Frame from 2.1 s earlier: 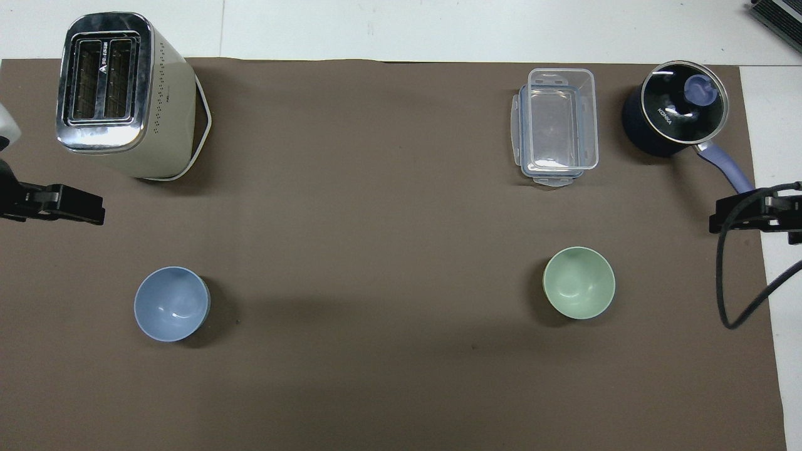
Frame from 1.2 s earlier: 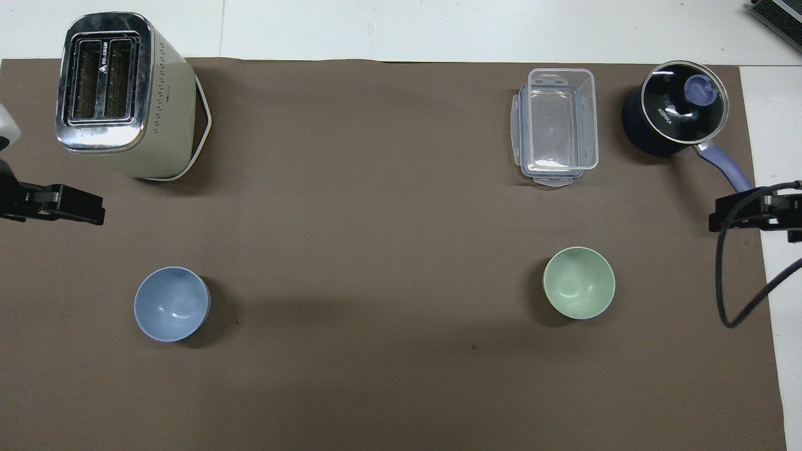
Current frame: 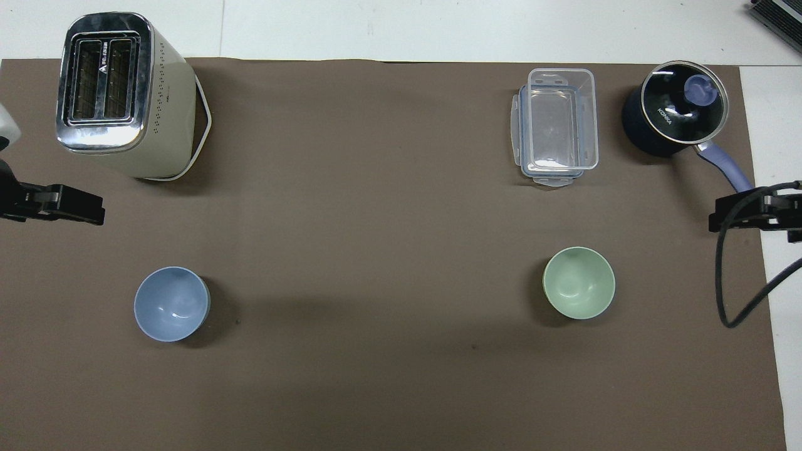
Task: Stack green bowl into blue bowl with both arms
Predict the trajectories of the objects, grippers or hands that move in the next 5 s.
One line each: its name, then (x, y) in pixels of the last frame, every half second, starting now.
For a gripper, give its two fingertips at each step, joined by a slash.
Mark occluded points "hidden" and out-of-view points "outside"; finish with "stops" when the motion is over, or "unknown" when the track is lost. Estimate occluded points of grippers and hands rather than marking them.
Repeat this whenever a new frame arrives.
robot's left gripper: (95, 215)/(22, 213) (95, 215)/(22, 213) (95, 215)/(22, 213) (95, 215)/(22, 213) (87, 236)/(21, 235) (90, 256)/(31, 253) (112, 266)/(57, 264) (138, 278)/(87, 275) (158, 295)/(112, 289) (170, 303)/(129, 299) (155, 299)/(151, 298)

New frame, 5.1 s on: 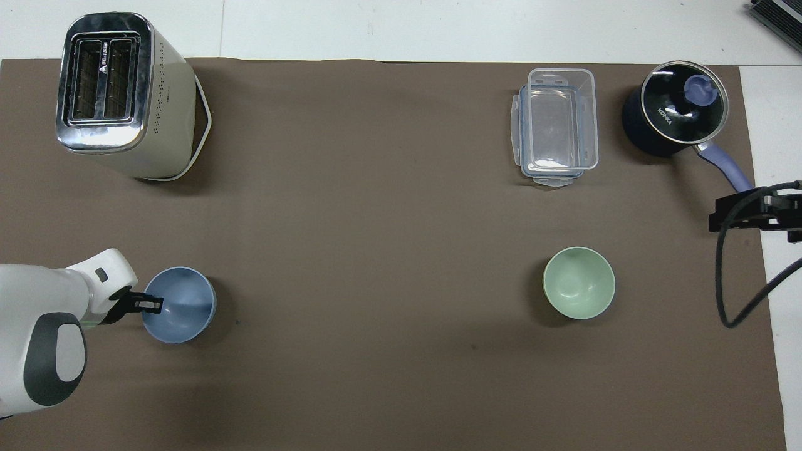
blue bowl: (178, 304) (171, 293) (236, 283) (346, 294) (390, 306) stops
robot's left gripper: (153, 296)/(150, 296) (139, 280)/(136, 280) (218, 270)/(214, 270) (324, 290)/(321, 290) (364, 302)/(361, 302) (372, 299)/(354, 299) (335, 260)/(288, 268) (247, 231)/(195, 239) (158, 211)/(95, 214) (94, 218)/(20, 218) (84, 217)/(9, 218)
robot's right gripper: (794, 233)/(718, 223) (794, 233)/(718, 223) (794, 233)/(718, 223) (794, 233)/(718, 223) (794, 233)/(719, 223) (794, 232)/(719, 222) (775, 229)/(703, 220) (705, 231)/(646, 224) (654, 244)/(606, 238) (637, 267)/(592, 267) (626, 278)/(594, 281)

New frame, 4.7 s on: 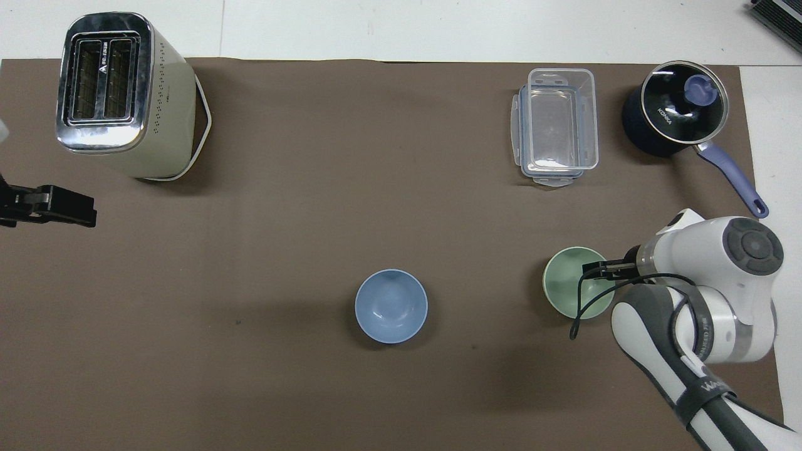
green bowl: (579, 283) (579, 283) (573, 287) (540, 293) (431, 317) (395, 326) (388, 309) stops
robot's right gripper: (635, 271)/(591, 273) (611, 286)/(596, 287) (603, 284)/(600, 284) (572, 282)/(569, 282) (467, 318)/(464, 318) (432, 326)/(429, 326) (426, 312)/(423, 312) (427, 313)/(423, 313) (448, 295)/(417, 292) (546, 262)/(496, 246) (679, 223)/(621, 204)

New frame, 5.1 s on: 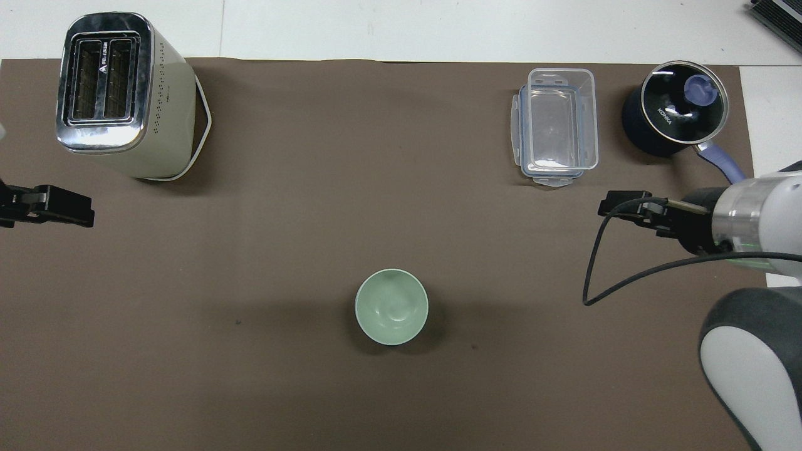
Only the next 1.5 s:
robot's right gripper: (704, 217)/(641, 198) (794, 204)/(717, 188) (801, 209)/(723, 200) outside/(728, 186)

